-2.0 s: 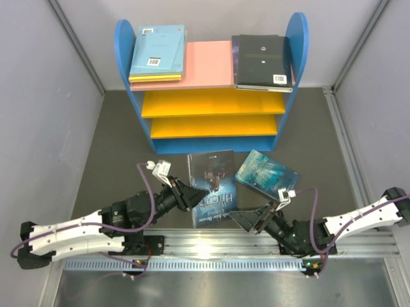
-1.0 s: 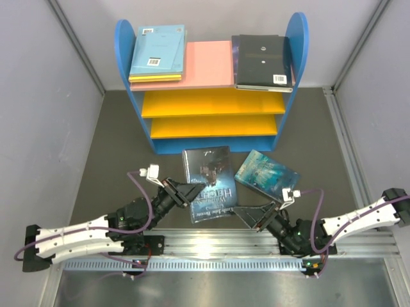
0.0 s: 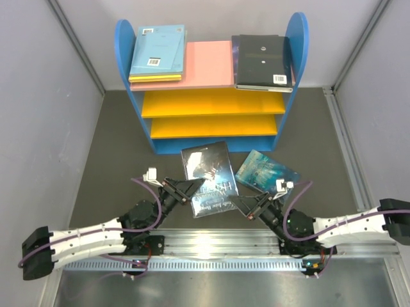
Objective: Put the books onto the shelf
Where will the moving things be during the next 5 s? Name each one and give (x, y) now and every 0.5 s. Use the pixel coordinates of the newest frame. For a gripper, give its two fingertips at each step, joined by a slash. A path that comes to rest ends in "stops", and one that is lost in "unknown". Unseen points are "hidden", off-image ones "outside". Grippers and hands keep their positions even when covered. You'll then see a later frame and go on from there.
dark Wuthering Heights book: (209, 179) (222, 171) (232, 160) (235, 148) (238, 131) (238, 117) (238, 116) (239, 118) (238, 118) (235, 109) (235, 110)
robot's left gripper: (203, 181)/(204, 179) (196, 189)/(201, 185) (198, 196)/(203, 195) (200, 197)/(208, 196) (202, 197)/(209, 195) stops
robot's right gripper: (230, 195)/(231, 194) (242, 183)/(243, 183) (250, 171)/(251, 172) (253, 161)/(253, 162) (257, 142)/(257, 144) (256, 119)/(256, 121) (255, 119)/(253, 129) (255, 131)/(254, 138) (253, 141)/(253, 142) (251, 125)/(251, 129) (254, 128)/(252, 139)

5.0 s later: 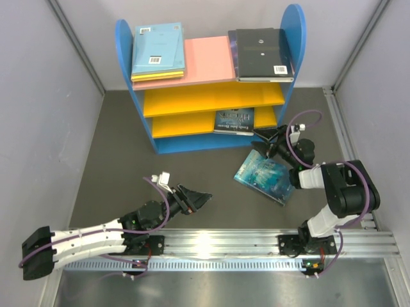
teal ocean-cover book: (266, 177) (266, 177) (263, 178) (255, 178) (256, 177) (252, 175) (239, 177) (229, 179) (224, 184) (221, 193) (220, 198)
robot's left gripper: (203, 196)/(212, 194) (205, 198)/(215, 196) (210, 209)/(222, 209) (215, 201)/(230, 200) (223, 181)/(237, 178) (238, 181)/(252, 181) (221, 180)/(235, 178) (210, 183)/(225, 180) (207, 187)/(222, 184) (204, 199)/(219, 196) (201, 206)/(216, 204)
robot's right gripper: (254, 130)/(252, 140) (279, 134)/(289, 143) (279, 165)/(291, 175) (266, 181)/(278, 190) (266, 170)/(279, 180) (259, 161)/(268, 166) (253, 173)/(253, 174) (242, 175)/(242, 175) (238, 178)/(239, 178) (235, 184)/(235, 184) (232, 189)/(232, 189)

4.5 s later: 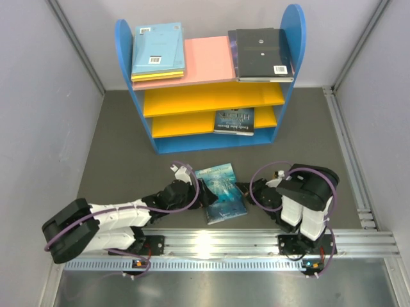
teal ocean-cover book: (221, 193) (219, 199) (214, 205) (200, 214) (204, 213) (206, 215) (213, 212) (216, 206) (227, 214) stops
robot's left gripper: (204, 199)/(218, 197) (201, 206)/(216, 205) (193, 207)/(209, 206) (179, 207)/(194, 200) (190, 200)/(206, 198) (197, 199)/(213, 201) (195, 208)/(211, 210) (201, 198)/(212, 198) (212, 236)/(221, 239) (233, 222)/(243, 227) (191, 238)/(208, 236)
robot's right gripper: (235, 185)/(235, 185) (231, 189)/(231, 189) (227, 196)/(227, 196) (218, 217)/(218, 217) (219, 223)/(219, 223) (221, 225)/(221, 225) (231, 208)/(231, 208) (233, 206)/(233, 206) (233, 194)/(233, 194) (234, 186)/(243, 191) (241, 181)/(257, 187)

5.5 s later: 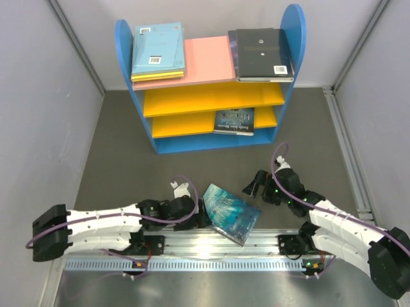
teal ocean-cover book: (228, 214) (240, 211) (241, 213) (240, 215) (238, 216) (233, 218) (230, 215) (233, 216) (234, 219) stops
robot's left gripper: (191, 226)/(210, 223) (208, 212)/(226, 209) (225, 227)/(243, 228) (225, 232)/(243, 232) (222, 231)/(239, 229) (218, 232)/(233, 232) (215, 226)/(232, 228) (224, 229)/(241, 234) (282, 172)/(293, 174) (222, 191)/(240, 192) (203, 205)/(220, 204)
robot's right gripper: (244, 190)/(260, 196) (242, 190)/(258, 195) (255, 200)/(259, 201) (259, 211)/(260, 212) (257, 213)/(258, 214) (252, 215)/(253, 215) (248, 212)/(249, 213) (249, 203)/(250, 204) (239, 223)/(239, 223) (249, 217)/(264, 225) (252, 225)/(273, 232)

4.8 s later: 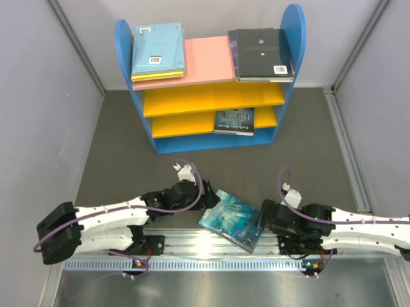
teal ocean-cover book: (233, 221) (228, 219) (227, 220) (232, 212) (228, 207) (226, 208) (228, 210) (230, 210) (234, 207) (241, 202) (250, 195)
robot's left gripper: (200, 200)/(219, 199) (206, 202)/(222, 200) (203, 204)/(216, 202) (203, 214)/(215, 211) (202, 211)/(214, 208) (203, 213)/(217, 211) (201, 212)/(216, 210) (203, 210)/(217, 208) (188, 198)/(203, 195) (178, 201)/(195, 198) (178, 207)/(194, 203)
robot's right gripper: (256, 224)/(277, 231) (237, 226)/(254, 235) (237, 225)/(251, 234) (242, 206)/(254, 210) (240, 200)/(251, 202) (233, 207)/(240, 205) (224, 232)/(229, 229) (229, 227)/(234, 226) (241, 219)/(244, 218) (253, 207)/(256, 206) (262, 192)/(265, 191)

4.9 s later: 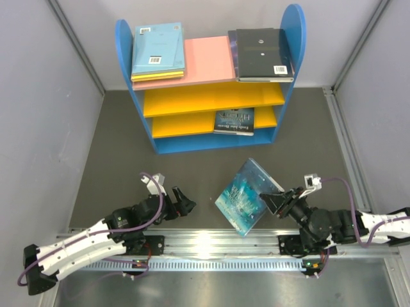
teal ocean-cover book: (249, 196) (258, 183) (266, 169) (270, 158) (268, 155) (258, 157) (249, 153) (239, 146) (232, 139) (231, 131) (235, 123)
robot's left gripper: (178, 207)/(194, 203) (185, 207)/(200, 203) (188, 203)/(203, 200) (189, 204)/(204, 201) (189, 202)/(203, 200) (190, 203)/(204, 201) (192, 203)/(206, 201) (193, 202)/(207, 199) (207, 184)/(224, 181) (229, 175)/(245, 173) (241, 171)/(257, 169)
robot's right gripper: (261, 193)/(264, 192) (269, 182)/(272, 182) (255, 160)/(261, 159) (278, 141)/(283, 142) (290, 145)/(290, 147) (283, 146)/(283, 148) (260, 154)/(259, 157) (258, 139)/(258, 142) (248, 126)/(248, 129) (244, 123)/(244, 126) (246, 116)/(246, 128)

